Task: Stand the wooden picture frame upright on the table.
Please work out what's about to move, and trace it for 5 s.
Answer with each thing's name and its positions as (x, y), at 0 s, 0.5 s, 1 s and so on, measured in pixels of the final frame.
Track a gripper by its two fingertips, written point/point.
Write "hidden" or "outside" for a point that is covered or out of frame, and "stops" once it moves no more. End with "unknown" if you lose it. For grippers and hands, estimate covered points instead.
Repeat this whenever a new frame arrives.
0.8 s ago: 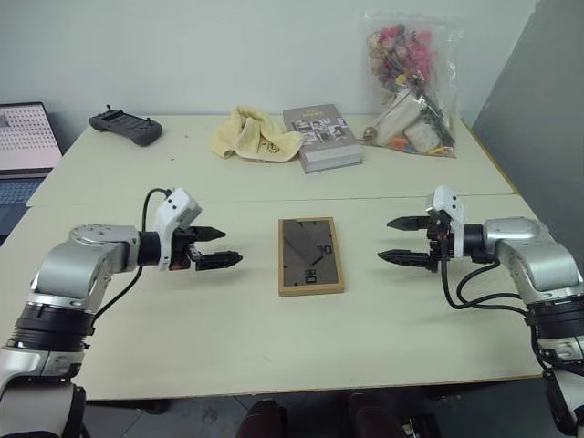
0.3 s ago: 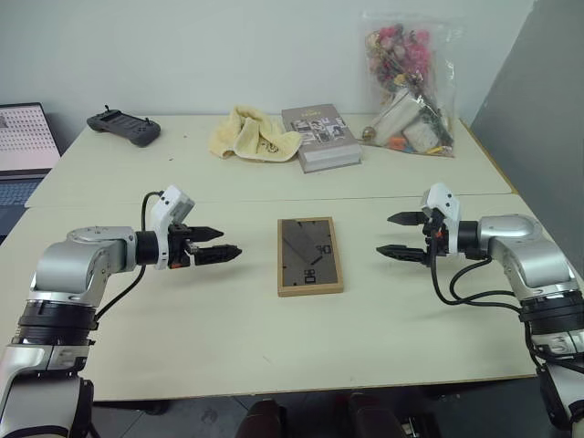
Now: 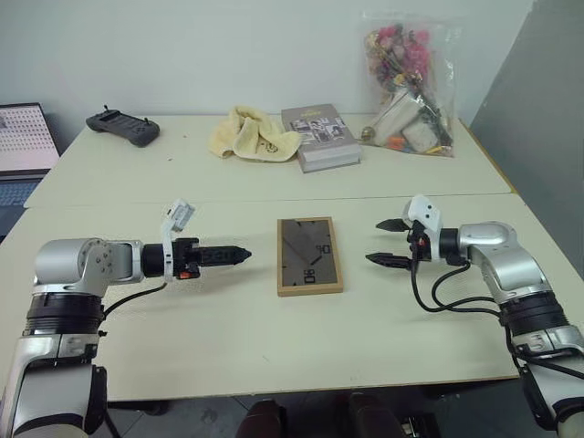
wooden picture frame: (309, 256) (309, 256) (299, 255) (291, 251) (289, 237) (295, 196) (294, 176) (295, 179) (294, 201) (301, 203) (307, 203)
left gripper: (246, 256)/(252, 254) (252, 276)/(264, 267) (264, 276)/(274, 267) (274, 276)/(284, 267) (280, 264)/(288, 256) (289, 231)/(296, 222) (292, 216)/(298, 207) (293, 219)/(298, 211) (288, 234)/(296, 223) (295, 238)/(303, 227) (300, 241)/(309, 226)
right gripper: (375, 225)/(365, 256) (356, 243)/(348, 268) (332, 261)/(330, 268) (315, 272)/(316, 268) (334, 253)/(334, 251) (341, 189)/(332, 198) (308, 148)/(288, 169) (306, 158)/(297, 184) (379, 158)/(360, 199) (350, 166)/(343, 196) (327, 174)/(330, 192)

